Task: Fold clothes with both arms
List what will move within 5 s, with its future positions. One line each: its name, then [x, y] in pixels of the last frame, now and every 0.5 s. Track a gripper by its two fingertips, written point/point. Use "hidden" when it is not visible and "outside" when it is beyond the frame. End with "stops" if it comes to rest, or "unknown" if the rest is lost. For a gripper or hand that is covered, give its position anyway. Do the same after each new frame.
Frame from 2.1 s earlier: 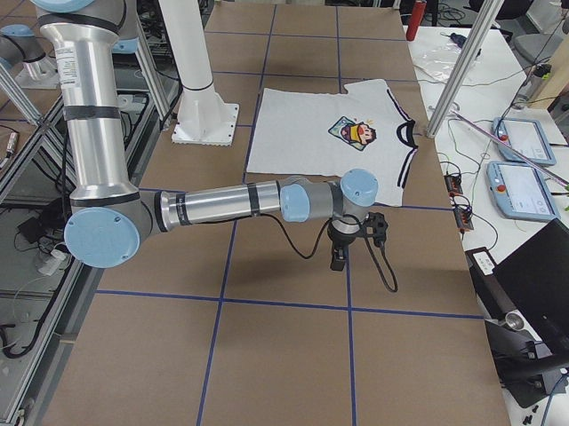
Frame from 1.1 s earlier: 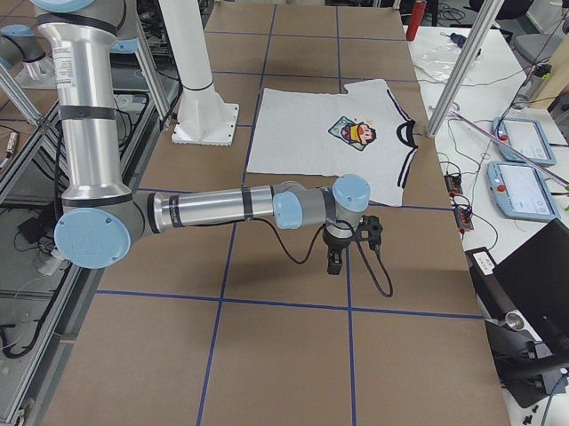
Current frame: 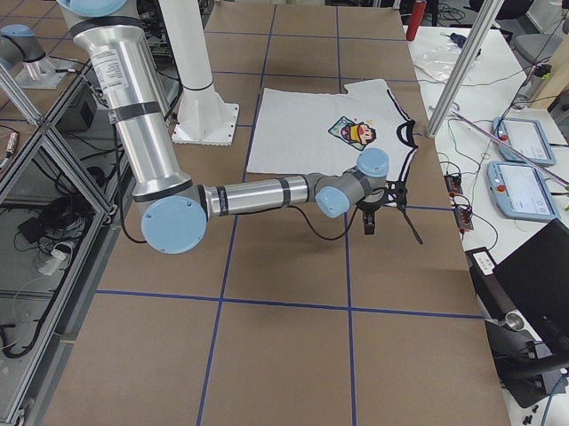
robot's left gripper: outside outside outside outside outside outside outside outside outside/[341, 4] [353, 23]/[352, 28] [370, 48]/[372, 53]
robot's right gripper: [365, 208]/[367, 232] [388, 184]/[387, 205] [402, 186]/[400, 205] [401, 193]/[399, 210] [401, 202]/[400, 206] [402, 180]/[402, 180] [397, 151]/[397, 151] [401, 151]/[400, 153] [399, 137]/[395, 150] [386, 144]/[380, 164] [381, 157]/[373, 179]

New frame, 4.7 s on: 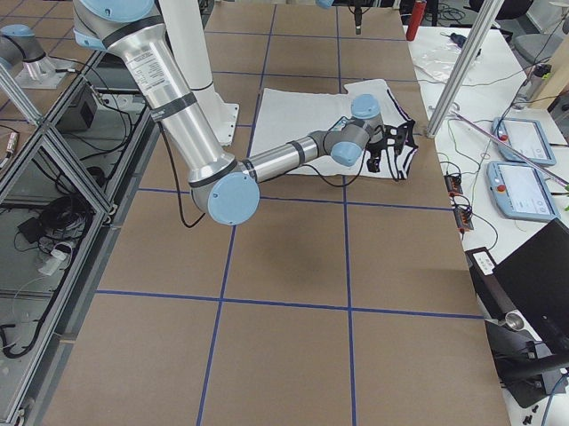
robot's left gripper: [358, 32]/[358, 36] [377, 56]/[379, 61] [381, 68]/[383, 74] [381, 77]/[383, 82] [382, 79]/[383, 82] [382, 80]/[383, 82] [382, 82]/[383, 82] [390, 80]/[390, 80] [388, 92]/[388, 92] [391, 97]/[391, 97] [390, 101]/[390, 102]
robot's right gripper: [385, 150]/[377, 171] [378, 160]/[370, 183] [377, 167]/[369, 191] [378, 170]/[370, 193] [380, 171]/[372, 194] [381, 170]/[373, 194] [383, 168]/[375, 192] stops

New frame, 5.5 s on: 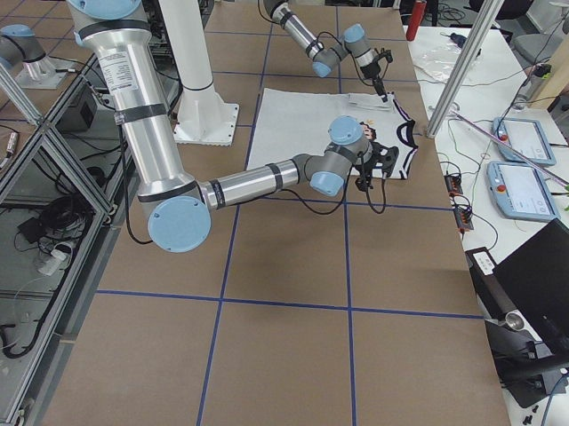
robot's left gripper: [386, 99]/[386, 103] [356, 85]/[356, 88] [327, 67]/[327, 69] [315, 57]/[314, 58] [314, 56]/[313, 58] [314, 56]/[313, 57] [314, 56]/[313, 57] [314, 56]/[313, 57] [313, 55]/[313, 57] [301, 65]/[302, 66] [276, 73]/[278, 76]
robot's right gripper: [381, 164]/[372, 188] [338, 155]/[330, 176] [293, 145]/[284, 163] [263, 147]/[251, 161] [258, 154]/[246, 166] [257, 159]/[245, 171] [254, 162]/[244, 172] [253, 166]/[245, 174] [249, 169]/[249, 169] [247, 161]/[247, 161] [247, 160]/[247, 160]

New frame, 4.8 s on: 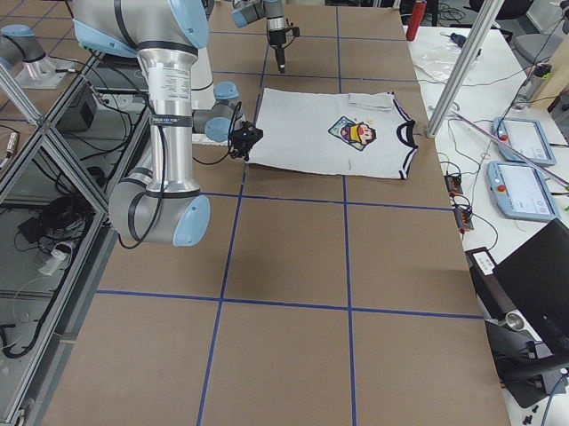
robot's left gripper: [283, 71]/[285, 74] [268, 81]/[270, 87] [266, 86]/[269, 92] [266, 87]/[268, 93] [265, 88]/[267, 93] [263, 90]/[265, 94] [264, 89]/[264, 89] [258, 78]/[258, 78] [250, 64]/[250, 64] [279, 63]/[279, 63] [326, 66]/[327, 66]
robot's right gripper: [247, 160]/[247, 160] [248, 161]/[248, 161] [250, 161]/[249, 161] [251, 161]/[251, 161] [252, 160]/[252, 160] [253, 159]/[252, 160] [253, 160]/[253, 160] [244, 157]/[244, 157] [238, 144]/[238, 144] [270, 139]/[270, 139] [324, 145]/[324, 145]

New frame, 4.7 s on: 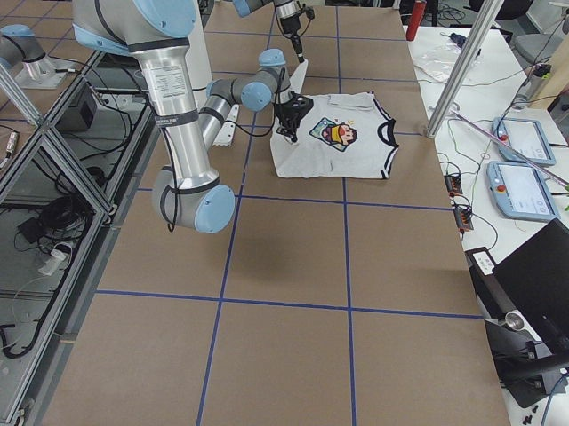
white printed T-shirt: [327, 131] [335, 132] [344, 133] [352, 133] [353, 134] [354, 135] [354, 135] [354, 135] [354, 135] [352, 136] [350, 137]
robot's left gripper: [300, 63]/[300, 63] [339, 70]/[339, 70] [359, 81]/[359, 81] [368, 84]/[368, 84] [369, 84]/[370, 86] [375, 75]/[376, 80] stops
robot's right gripper: [292, 141]/[292, 141] [346, 146]/[346, 146] [382, 153]/[382, 153] [391, 162]/[391, 162] [391, 167]/[391, 167] [398, 162]/[396, 166] [374, 156]/[369, 165] [340, 160]/[330, 171] [327, 165]/[317, 176] [325, 171]/[317, 179] [321, 172]/[321, 173]

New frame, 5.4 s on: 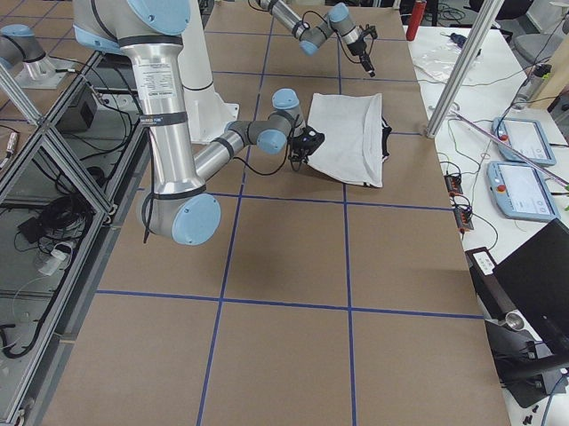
white printed T-shirt: [348, 138] [322, 142] [296, 145] [276, 147] [274, 148] [274, 148] [274, 148] [275, 148] [276, 147] [286, 141] [307, 128]
robot's left gripper: [373, 72]/[373, 77] [354, 70]/[353, 75] [327, 69]/[327, 69] [307, 75]/[308, 74] [299, 84]/[302, 86] [292, 93]/[296, 98] [293, 96]/[297, 102] [296, 99]/[299, 104] [299, 100]/[299, 100] [311, 93]/[311, 93] [347, 87]/[348, 87]
robot's right gripper: [307, 162]/[307, 163] [265, 141]/[265, 142] [226, 136]/[225, 137] [220, 134]/[217, 137] [264, 117]/[249, 130] [298, 115]/[284, 131] [302, 116]/[287, 131] stops

